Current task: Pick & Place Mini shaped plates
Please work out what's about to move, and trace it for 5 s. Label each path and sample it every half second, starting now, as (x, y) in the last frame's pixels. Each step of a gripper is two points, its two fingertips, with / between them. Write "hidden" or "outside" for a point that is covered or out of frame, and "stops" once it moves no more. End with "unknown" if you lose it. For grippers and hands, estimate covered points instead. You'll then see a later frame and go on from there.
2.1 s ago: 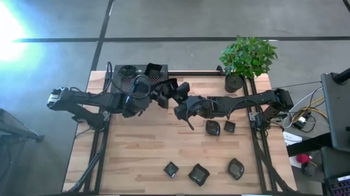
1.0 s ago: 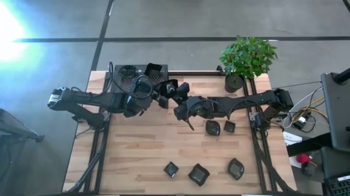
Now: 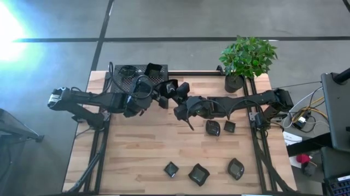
black wavy square plate: (169, 88) (169, 88) (169, 89) (167, 87) (162, 80) (154, 71) stops
robot's left gripper: (162, 83)/(162, 83) (162, 83)/(162, 83) (163, 83)/(163, 83) (161, 81)/(161, 81) (155, 73)/(155, 73) (148, 63)/(148, 63) (149, 63)/(149, 63) (151, 63)/(151, 63) (149, 63)/(151, 65) (145, 61)/(147, 62) (148, 67)/(150, 70)
robot's right gripper: (171, 95)/(171, 95) (172, 95)/(172, 95) (172, 96)/(171, 94) (171, 101)/(171, 98) (174, 99)/(174, 96) (175, 98)/(175, 96) (174, 98)/(175, 96) (174, 98)/(175, 96) (174, 98)/(175, 96) (175, 98)/(175, 96) (188, 96)/(189, 93)

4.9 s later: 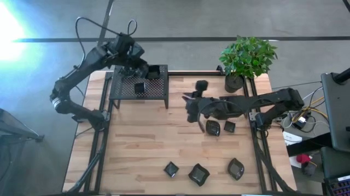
black leaf-shaped plate: (213, 128) (213, 128) (213, 128) (213, 128) (213, 128) (213, 128) (213, 128) (212, 128) (212, 128) (204, 124) (187, 124)
robot's left gripper: (147, 64)/(148, 66) (149, 92)/(150, 95) (157, 115)/(157, 118) stops
robot's right gripper: (183, 96)/(183, 94) (200, 103)/(201, 101) (206, 116)/(206, 114) (215, 121)/(216, 120) (220, 124)/(221, 122) (217, 122)/(218, 120) (218, 121)/(219, 120) (217, 123)/(218, 122) (215, 126)/(216, 125) (208, 119)/(208, 119) (191, 118)/(191, 118)

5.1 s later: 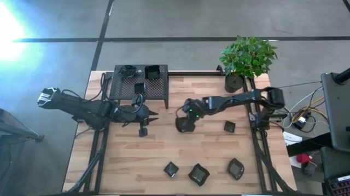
black leaf-shaped plate: (183, 125) (174, 130) (174, 130) (174, 130) (174, 130) (174, 130) (174, 130) (175, 130) (177, 131) (174, 134) (175, 136)
robot's left gripper: (158, 115)/(158, 118) (158, 115)/(158, 118) (158, 114)/(159, 118) (158, 114)/(158, 118) (162, 120)/(162, 123) (169, 123)/(169, 126) (171, 121)/(172, 124) (171, 124)/(171, 127) (171, 126)/(171, 129) (171, 129)/(171, 130) (171, 130)/(171, 130)
robot's right gripper: (186, 119)/(186, 119) (177, 124)/(177, 124) (177, 125)/(177, 125) (177, 124)/(177, 121) (184, 120)/(184, 118) (191, 126)/(190, 123) stops

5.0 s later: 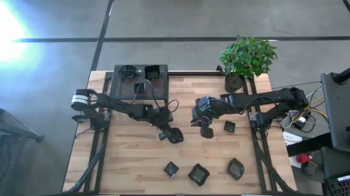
black leaf-shaped plate: (175, 136) (169, 121) (150, 91) (130, 74) (128, 72) (127, 70) (128, 71) stops
robot's left gripper: (171, 130)/(171, 130) (164, 115)/(164, 115) (142, 85)/(142, 85) (119, 72)/(119, 72) (119, 68)/(119, 68) (121, 70)/(121, 70) (121, 69)/(121, 69) (119, 67)/(122, 68) (119, 69)/(122, 70) (121, 71)/(124, 72) (128, 72)/(130, 73)

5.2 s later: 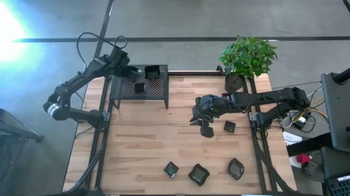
small black square plate: (171, 169) (171, 169) (171, 169) (171, 169) (171, 169) (171, 169) (171, 169) (172, 170) (172, 170) (170, 169) (167, 158)
robot's left gripper: (127, 72)/(129, 73) (123, 65)/(126, 67) (135, 82)/(137, 84) (152, 126)/(152, 130) (161, 149)/(160, 152) (165, 159)/(165, 162) (167, 166)/(168, 168) (167, 165)/(168, 168) (168, 166)/(169, 168) (168, 168)/(168, 168) (166, 159)/(166, 159)
robot's right gripper: (190, 125)/(190, 123) (191, 125)/(190, 122) (192, 124)/(192, 122) (193, 127)/(192, 125) (194, 133)/(193, 130) (195, 136)/(194, 134) stops

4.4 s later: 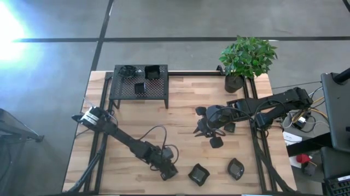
small black square plate: (171, 171) (168, 160) (164, 146) (159, 129) (154, 111) (146, 98) (138, 87) (139, 85) (138, 86) stops
robot's left gripper: (168, 168)/(168, 168) (165, 162)/(165, 162) (161, 139)/(161, 139) (155, 118)/(155, 118) (151, 108)/(151, 108) (140, 90)/(140, 90) (135, 87)/(135, 87) (135, 85)/(135, 85) (132, 87)/(133, 87) (136, 86)/(138, 86) (136, 85)/(138, 84)

